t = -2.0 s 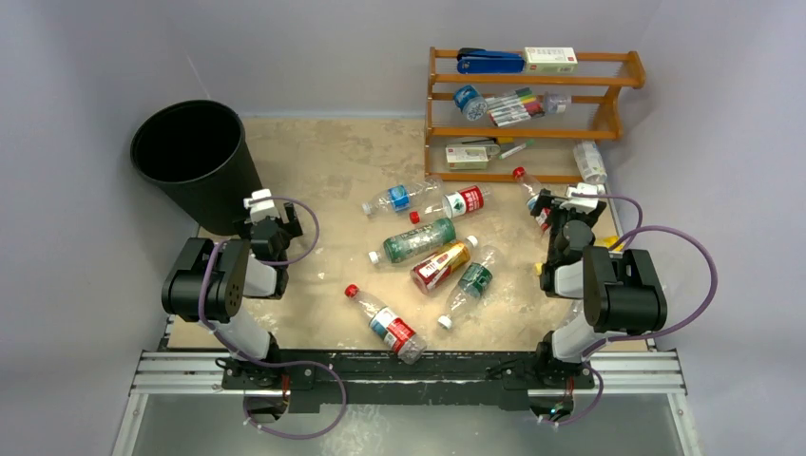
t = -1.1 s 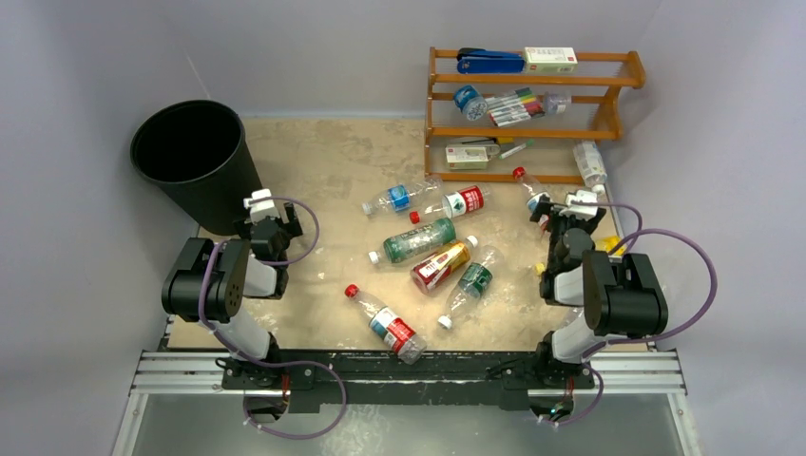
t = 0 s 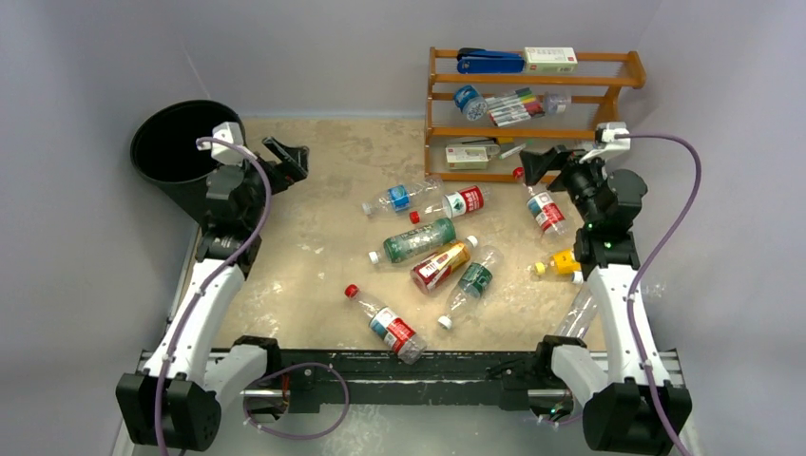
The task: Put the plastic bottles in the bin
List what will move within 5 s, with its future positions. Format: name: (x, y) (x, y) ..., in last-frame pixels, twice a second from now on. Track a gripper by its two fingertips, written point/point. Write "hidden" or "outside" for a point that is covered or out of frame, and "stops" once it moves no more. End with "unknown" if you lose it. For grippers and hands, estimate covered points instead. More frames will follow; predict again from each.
green tea bottle with white cap: (414, 242) (414, 242) (414, 242) (414, 242) (414, 242) (417, 242) (422, 238) (425, 181) (328, 125) (224, 76) (192, 95)
robot's left gripper: (274, 161)/(305, 148) (303, 202)/(323, 181) (349, 254)/(379, 235) (362, 241)/(400, 238) (368, 234)/(403, 247) (382, 241)/(413, 258) (391, 248)/(409, 258) (387, 203)/(410, 212) (316, 147)/(342, 146) (217, 123)/(243, 111) (181, 140)/(210, 123)
robot's right gripper: (523, 151)/(559, 149) (493, 188)/(514, 194) (491, 200)/(512, 206) stops

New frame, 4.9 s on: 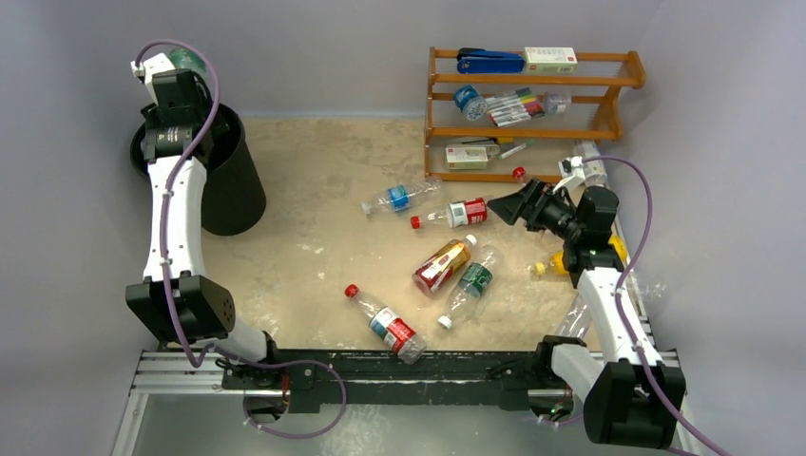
green tea bottle with white cap: (190, 88) (204, 136) hidden hidden (218, 168) (221, 161) (225, 153) stops
clear bottle with blue label: (403, 196) (403, 196) (403, 196) (404, 196) (404, 196) (408, 196) (412, 195) (405, 202) (397, 200) (386, 188) (376, 152)
robot's left gripper: (183, 138)/(209, 123) (160, 156)/(194, 132) (223, 136)/(262, 118) (333, 163)/(372, 164) (367, 191)/(399, 202) (377, 199)/(406, 212) (382, 210)/(404, 220) (378, 224)/(393, 231) (369, 228)/(386, 233) (363, 221)/(381, 225) (352, 197)/(372, 199)
robot's right gripper: (490, 201)/(510, 205) (488, 203)/(508, 207) (488, 204)/(508, 208) (488, 207)/(509, 212) (488, 211)/(508, 216) stops

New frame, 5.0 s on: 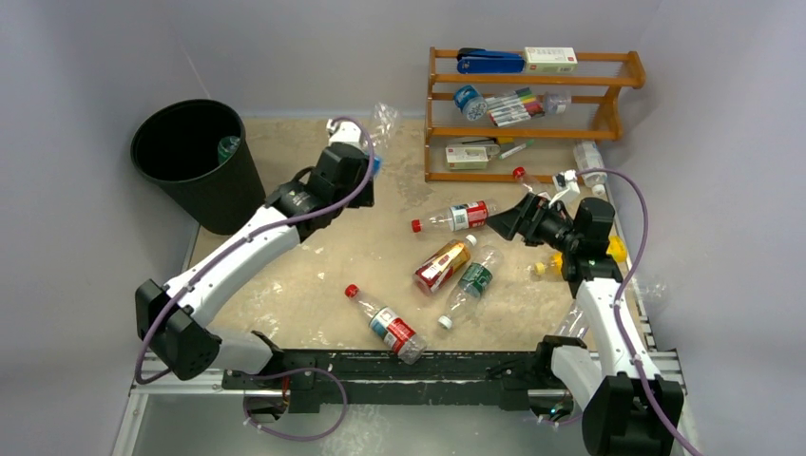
clear bottle with blue label: (375, 149) (281, 94) (176, 88) (189, 138) (202, 155) stops
red-capped bottle with red and teal label: (387, 325) (387, 325) (387, 325) (387, 325) (387, 325) (387, 325) (387, 325) (387, 325) (387, 325) (387, 325) (380, 310)
robot's left gripper: (349, 188)/(369, 189) (271, 145)/(294, 139) (183, 143)/(202, 130) (173, 158)/(200, 138) (176, 151)/(207, 127) (272, 190)/(299, 170) (322, 253)/(345, 231) (363, 286)/(393, 270) (369, 308)/(397, 286) (357, 320)/(385, 295) (360, 317)/(382, 299)
robot's right gripper: (487, 218)/(508, 222) (488, 219)/(509, 221) (487, 219)/(508, 222) (486, 222)/(507, 225) (485, 220)/(505, 225) (485, 216)/(505, 220) (483, 227)/(503, 231) (482, 231)/(501, 234) stops

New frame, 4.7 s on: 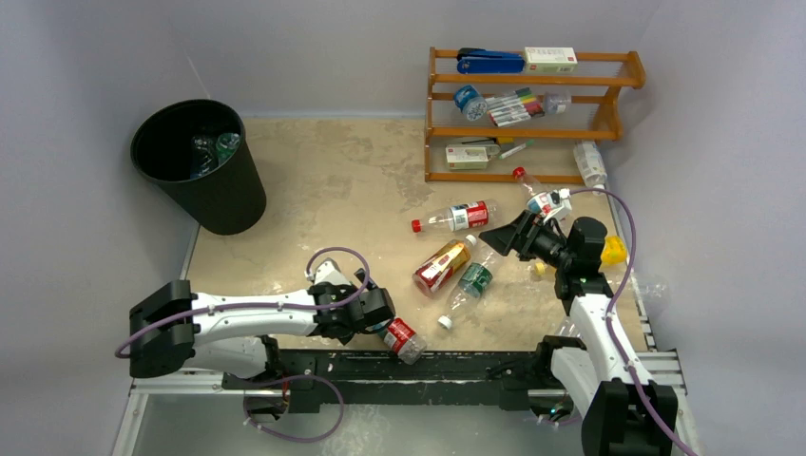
red-capped bottle with red and teal label: (387, 325) (374, 297) (336, 245) (279, 176) (193, 117) (171, 111) (206, 164) hidden hidden (205, 166) (208, 166)
robot's left gripper: (355, 324)/(383, 300) (353, 301)/(370, 286) (326, 239)/(346, 226) (257, 167)/(281, 149) (149, 114)/(169, 89) (125, 105)/(148, 77) (138, 115)/(169, 81) (203, 144)/(234, 115) (240, 149)/(271, 125) (282, 184)/(313, 164) (317, 190)/(351, 178)
robot's right gripper: (481, 233)/(499, 236) (481, 234)/(500, 236) (481, 237)/(499, 240) (482, 238)/(500, 240) (482, 239)/(500, 241) (481, 239)/(500, 243) (481, 238)/(500, 242) (485, 218)/(506, 224) (495, 186)/(519, 192) (494, 181)/(516, 191) (467, 177)/(489, 183)

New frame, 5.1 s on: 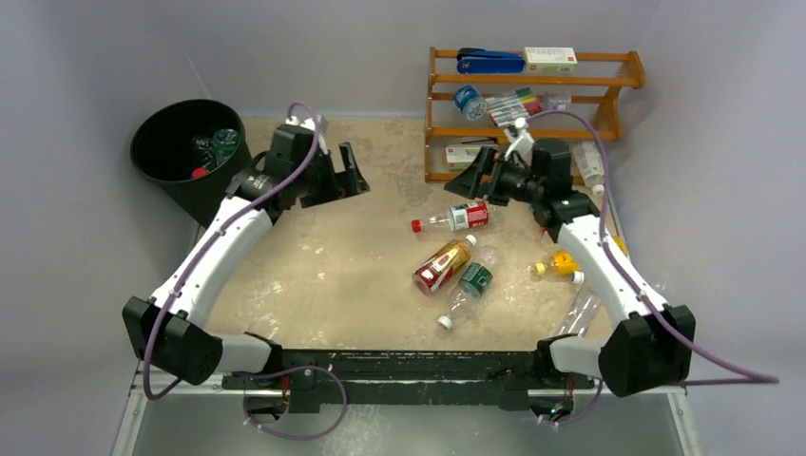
gold and red bottle with white cap: (445, 265) (445, 265) (445, 265) (440, 262) (430, 247) (413, 212) (394, 158) (338, 100) (241, 94) (187, 112) (190, 152)
robot's left gripper: (334, 196)/(369, 188) (402, 240)/(438, 248) (417, 259)/(449, 275) (420, 267)/(443, 280) (412, 258)/(438, 270) (400, 231)/(429, 241) (373, 174)/(404, 179) (326, 117)/(357, 115) (224, 120)/(253, 108) (169, 132)/(195, 114) (168, 139)/(200, 115)
robot's right gripper: (447, 185)/(470, 190) (454, 203)/(481, 205) (462, 223)/(488, 225) (462, 229)/(488, 231) (463, 225)/(490, 228) (465, 215)/(492, 218) (464, 216)/(491, 218) stops

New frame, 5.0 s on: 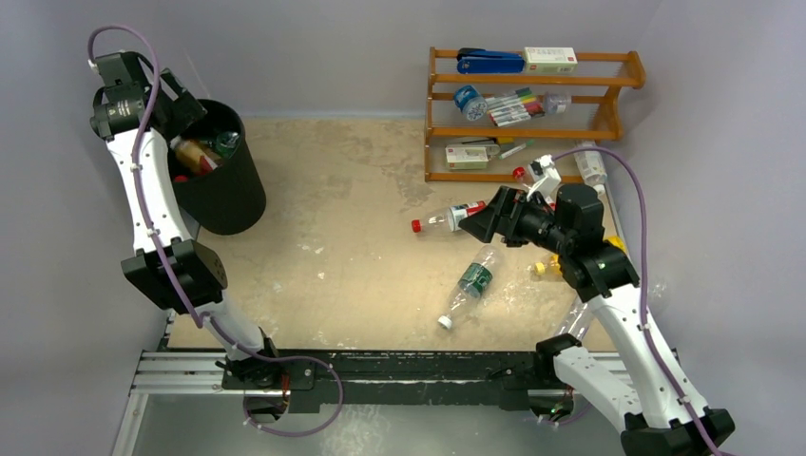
red-capped bottle with red and white label: (457, 217) (457, 217) (457, 217) (457, 217) (457, 217) (457, 216) (450, 213) (426, 201) (397, 152) (369, 102) (341, 55)
robot's left gripper: (169, 140)/(200, 115) (224, 128)/(259, 110) (341, 169)/(379, 170) (390, 187)/(423, 204) (412, 201)/(438, 223) (418, 220)/(442, 241) (422, 231)/(432, 239) (396, 229)/(408, 237) (379, 212)/(393, 218) (367, 165)/(384, 169) (327, 110)/(345, 110)
robot's right gripper: (461, 221)/(488, 223) (462, 217)/(488, 219) (464, 211)/(490, 214) (468, 216)/(494, 219) (470, 220)/(496, 222) (472, 224)/(498, 226) (473, 228)/(499, 230) (472, 234)/(497, 237) (466, 221)/(492, 224) stops

